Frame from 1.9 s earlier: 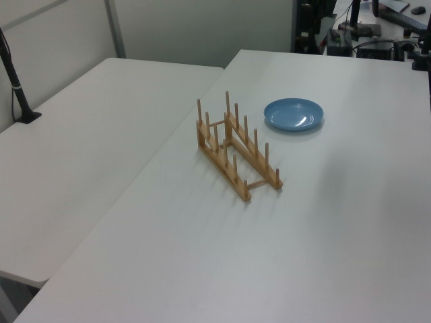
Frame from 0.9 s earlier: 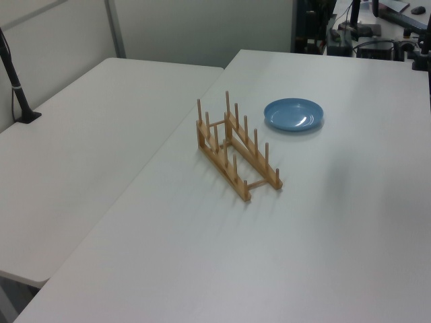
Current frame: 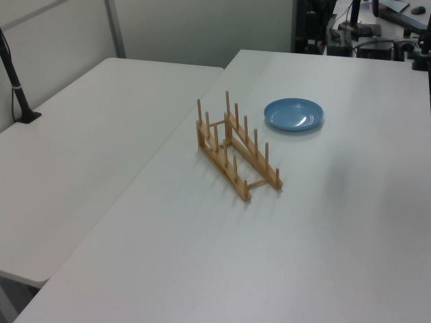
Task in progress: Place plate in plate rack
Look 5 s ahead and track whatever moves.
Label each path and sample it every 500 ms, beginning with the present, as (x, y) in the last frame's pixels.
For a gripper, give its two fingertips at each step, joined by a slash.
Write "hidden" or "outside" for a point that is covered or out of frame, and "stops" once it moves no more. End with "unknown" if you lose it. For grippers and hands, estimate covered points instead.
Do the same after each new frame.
gripper: (321, 42)/(312, 53) (321, 44)/(313, 56) (314, 43)/(304, 55) (307, 58)/(294, 69) (307, 77)/(294, 88) (305, 92)/(295, 102) (306, 100)/(298, 110) (305, 98)/(297, 107) (302, 94)/(294, 102) (304, 91)/(296, 100) (309, 95)/(303, 103)

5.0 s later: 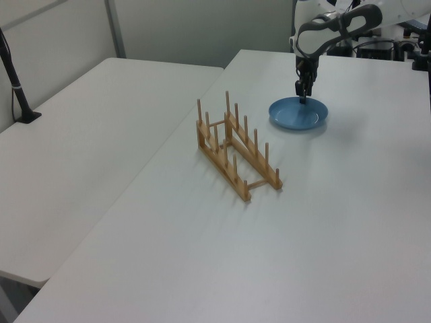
blue plate: (298, 113) (299, 112) (293, 111) stops
gripper: (309, 96)/(303, 103) (307, 101)/(304, 107) (303, 99)/(302, 101) (299, 91)/(298, 93) (291, 66)/(291, 66) (297, 70)/(297, 71) (307, 79)/(300, 87) (309, 89)/(301, 97) (308, 97)/(302, 104) (303, 100)/(302, 101) (303, 100)/(302, 101)

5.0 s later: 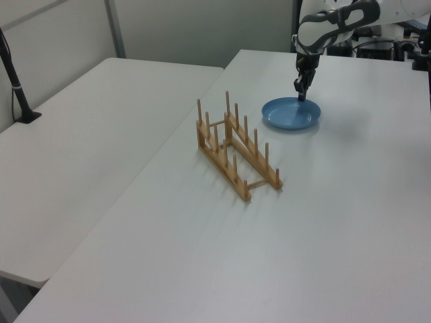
blue plate: (291, 113) (291, 113) (285, 109) (270, 80) (249, 49) (231, 30) (223, 26) (217, 47) (214, 57) (213, 69) (212, 71)
gripper: (302, 100)/(302, 101) (302, 100)/(302, 100) (298, 94)/(297, 94) (287, 66)/(287, 67) (266, 30)/(266, 31) (245, 13)/(245, 14) (242, 5)/(241, 6) (237, 26)/(236, 26) (233, 35)/(232, 35) (233, 43)/(232, 44) (231, 44)/(230, 46)

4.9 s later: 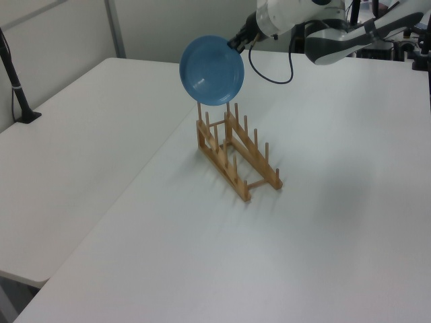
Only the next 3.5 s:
blue plate: (211, 71) (213, 74) (212, 81) (215, 91) (215, 98) stops
gripper: (231, 44)/(230, 45) (230, 46)/(230, 47) (230, 54)/(229, 55) (230, 56)/(229, 59) (238, 52)/(226, 71) (241, 55)/(220, 64) (275, 80)/(252, 88) (313, 62)/(298, 75)

